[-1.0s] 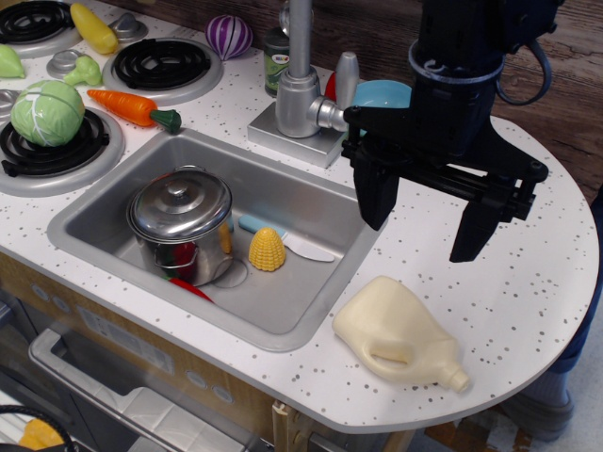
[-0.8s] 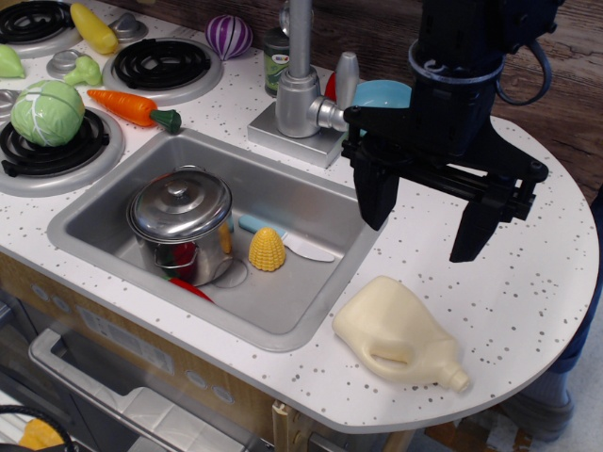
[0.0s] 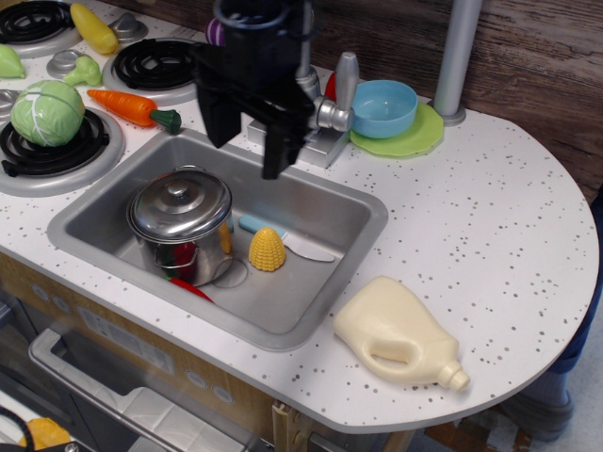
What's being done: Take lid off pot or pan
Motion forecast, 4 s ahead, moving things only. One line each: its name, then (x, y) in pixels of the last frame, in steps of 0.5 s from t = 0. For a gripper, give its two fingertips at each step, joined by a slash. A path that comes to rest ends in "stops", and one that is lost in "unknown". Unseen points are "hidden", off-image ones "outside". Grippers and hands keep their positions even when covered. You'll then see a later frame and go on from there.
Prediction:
steel pot lid: (180, 203) (180, 203) (180, 203) (181, 204) (184, 203) (201, 167) (152, 158) (74, 200) (62, 229)
black robot gripper: (219, 145)/(270, 178) (180, 165)/(218, 190) (162, 187)/(188, 208) (173, 194)/(182, 203) (176, 194)/(186, 203) (193, 159)/(202, 167) (144, 149)/(154, 157) (65, 194)/(74, 204) (53, 218)/(61, 227)

